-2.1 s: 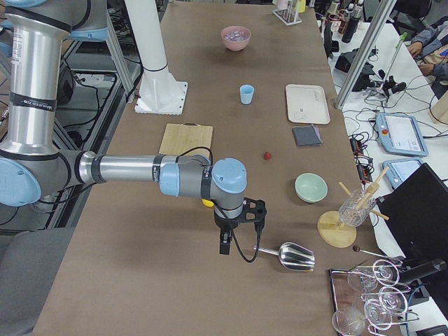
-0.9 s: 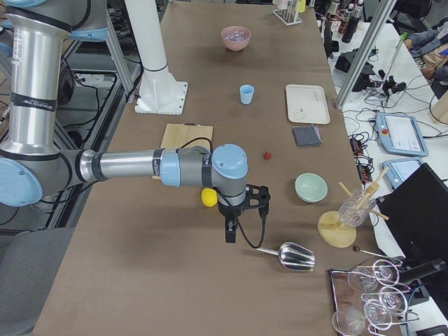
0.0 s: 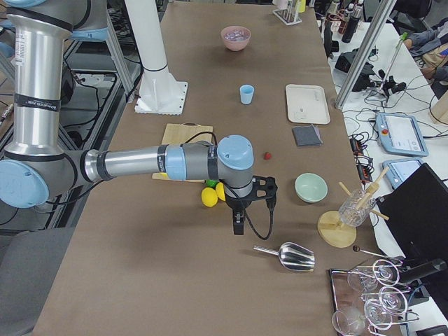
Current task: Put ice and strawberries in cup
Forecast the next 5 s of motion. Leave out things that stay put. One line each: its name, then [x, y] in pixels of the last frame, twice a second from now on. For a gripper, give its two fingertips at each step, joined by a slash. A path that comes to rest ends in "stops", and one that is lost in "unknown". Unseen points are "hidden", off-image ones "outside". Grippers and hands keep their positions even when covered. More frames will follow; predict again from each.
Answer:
robot's left gripper: [263, 1]/[257, 6] [264, 6]/[259, 11] [251, 15]/[248, 21] [245, 23]/[242, 30] [240, 30]/[237, 37] [238, 31]/[235, 37] [239, 33]/[236, 39] stops

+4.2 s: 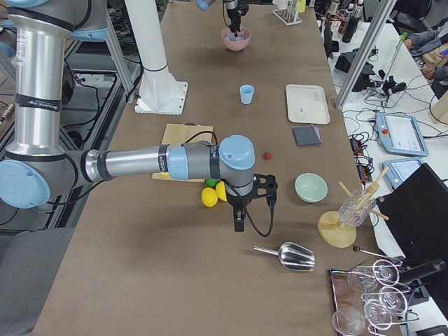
clear ice cube: [236, 36] [236, 36] [236, 36] [236, 36] [241, 36] [247, 36] [248, 48] [246, 67] hidden hidden hidden
robot's left gripper: [240, 35]/[237, 40] [239, 36]/[237, 39] [239, 36]/[236, 39] [238, 37]/[237, 39] [239, 36]/[238, 38] [248, 37]/[246, 38] [252, 52]/[251, 53] [247, 71]/[247, 72] [250, 80]/[250, 81] [248, 84]/[248, 85] [250, 85]/[250, 87]

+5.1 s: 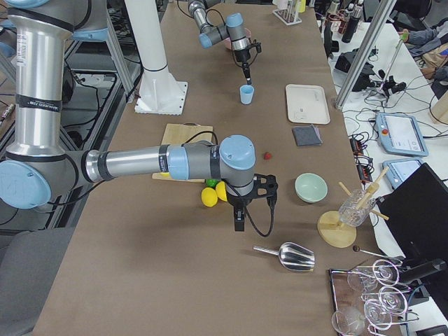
robot's left gripper: [251, 86]/[251, 87] [252, 85]/[251, 88] [252, 68]/[251, 72] [252, 43]/[248, 50] [250, 33]/[246, 41] [247, 34]/[242, 41] [248, 36]/[241, 42] [246, 36]/[238, 42] [245, 38]/[237, 44] [245, 40]/[237, 45] [243, 42]/[236, 46]

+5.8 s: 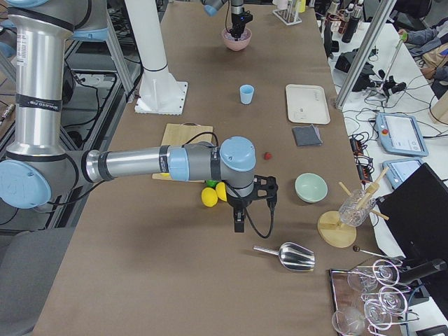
clear ice cube: [237, 39] [240, 35] [243, 31] [247, 34] [251, 44] [256, 54] [255, 62] [252, 73] [250, 83] hidden hidden
robot's left gripper: [240, 44]/[237, 46] [242, 40]/[240, 41] [246, 33]/[244, 34] [247, 30]/[246, 31] [257, 36]/[256, 36] [258, 58]/[259, 58] [251, 73]/[252, 75] [254, 83]/[254, 85] [250, 87]/[251, 89] [252, 81]/[251, 86] [256, 63]/[254, 70]

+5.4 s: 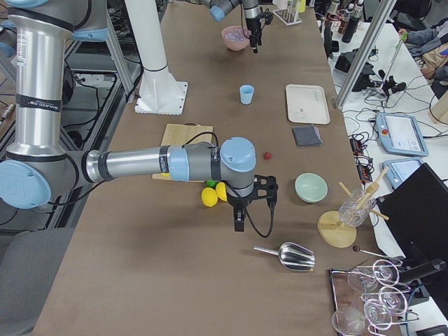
robot's left gripper: [262, 43]/[257, 50] [262, 23]/[255, 30] [256, 20]/[249, 27] [247, 26]/[239, 31] [244, 27]/[236, 32] [245, 28]/[236, 31] [245, 28]/[236, 32] [243, 30]/[234, 34] [241, 33]/[232, 36] [239, 36]/[231, 38] [238, 37]/[232, 39]

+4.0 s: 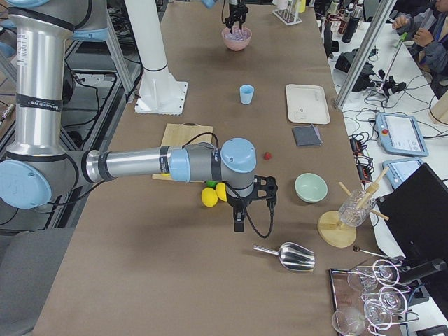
clear ice cube: [234, 35] [234, 35] [234, 35] [234, 35] [234, 35] [240, 33] [246, 32] [254, 43] [250, 72] [250, 78] [251, 81]
robot's left gripper: [241, 33]/[232, 36] [239, 36]/[231, 38] [238, 37]/[232, 39] [237, 37]/[232, 39] [236, 38]/[233, 39] [238, 37]/[235, 38] [250, 35]/[248, 36] [254, 46]/[254, 46] [249, 74]/[250, 75] [250, 84]/[252, 84] [251, 84]/[253, 84]

